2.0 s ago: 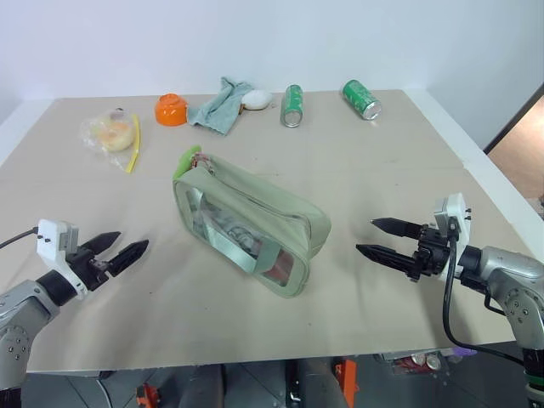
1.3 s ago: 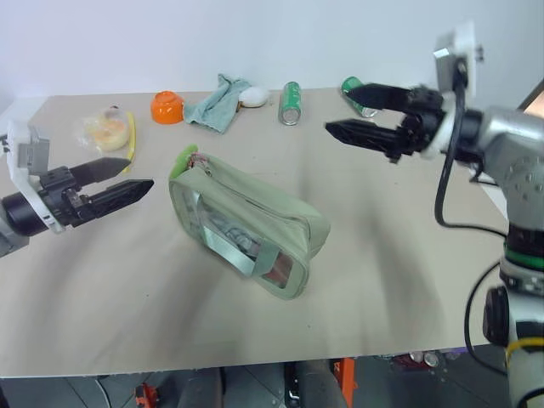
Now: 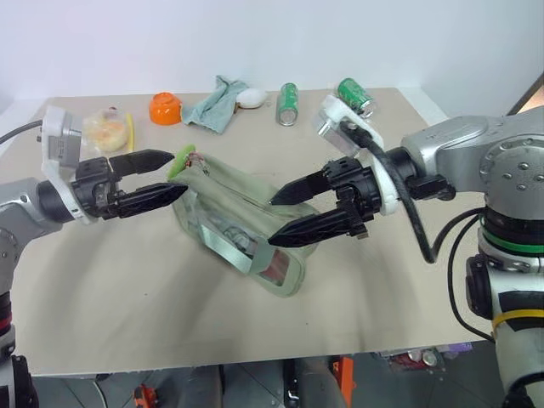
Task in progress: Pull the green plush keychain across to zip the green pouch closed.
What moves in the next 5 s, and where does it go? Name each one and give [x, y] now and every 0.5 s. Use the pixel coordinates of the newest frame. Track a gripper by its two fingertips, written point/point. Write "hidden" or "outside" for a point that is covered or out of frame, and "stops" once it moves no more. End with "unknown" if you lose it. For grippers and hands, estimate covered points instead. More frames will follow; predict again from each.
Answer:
green zippered pouch: [249, 224] [248, 223] [252, 212] [258, 196] [260, 186] [253, 194] stops
green plush keychain: [184, 163] [184, 163] [182, 159] [178, 156] [177, 172] [173, 173] [176, 171] stops
left gripper: [174, 156]/[188, 186] [171, 172]/[184, 202] [166, 167]/[180, 196] [158, 155]/[172, 181] [140, 139]/[156, 163] [137, 144]/[153, 166] [138, 144]/[153, 165] [132, 153]/[147, 173] [128, 161]/[144, 178] [140, 163]/[155, 176] [156, 167]/[168, 176]
right gripper: [269, 202]/[268, 241] [269, 216]/[261, 258] [281, 205]/[270, 242] [297, 188]/[288, 210] [300, 178]/[294, 192] [293, 181]/[287, 207] [309, 128]/[315, 169] [331, 170]/[330, 206] [324, 174]/[321, 190] [323, 180]/[320, 188] [323, 182]/[319, 190]

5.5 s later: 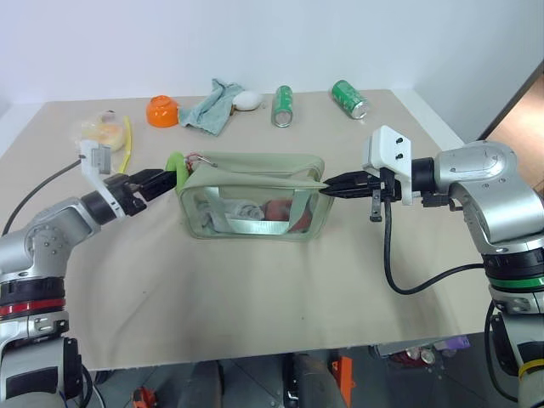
green zippered pouch: [255, 196] [255, 196] [255, 196] [253, 196] [250, 196] stops
green plush keychain: [177, 172] [177, 167] [193, 127] [220, 142] [228, 161] [224, 158] stops
left gripper: [173, 170]/[182, 175] [177, 165]/[181, 169] [189, 116]/[193, 123] [215, 116]/[222, 135] [221, 116]/[233, 154] [189, 117]/[205, 148] [158, 125]/[176, 148] [169, 169]/[181, 184] [180, 181]/[188, 189] [188, 188]/[193, 192] [186, 187]/[191, 191]
right gripper: [322, 184]/[319, 191] [322, 183]/[318, 191] [321, 182]/[317, 190] [319, 182]/[315, 190] [317, 182]/[313, 190] [314, 183]/[310, 191] [311, 184]/[307, 192] [311, 184]/[307, 194] [312, 184]/[307, 197] [321, 175]/[314, 201] [308, 114]/[299, 151]

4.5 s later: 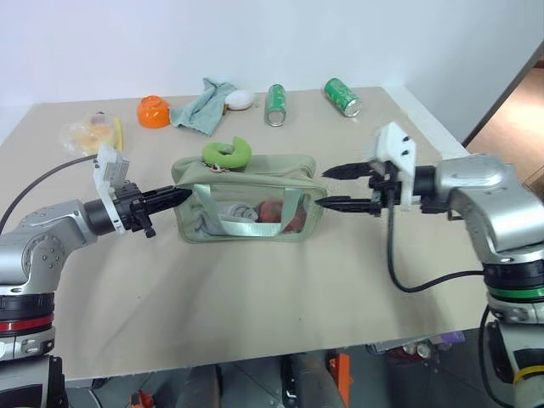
green plush keychain: [226, 155] [226, 155] [226, 155] [226, 155] [225, 154] [223, 151] [286, 124] [332, 145] [340, 203] [339, 200] [337, 211]
left gripper: [188, 188]/[193, 192] [186, 187]/[191, 191] [188, 188]/[193, 192] [187, 188]/[192, 192] [185, 187]/[190, 191] [185, 187]/[190, 191] [188, 186]/[193, 190] [192, 187]/[197, 190] [196, 190]/[201, 194] [184, 187]/[196, 193] [149, 213]/[166, 223]
right gripper: [321, 175]/[314, 201] [308, 114]/[299, 151] [251, 118]/[252, 156] [243, 144]/[252, 176] [226, 141]/[228, 168] [233, 156]/[235, 163] [294, 126]/[296, 133] [338, 149]/[339, 154] [341, 209]/[342, 213] [337, 201]/[333, 223] [368, 191]/[357, 212]

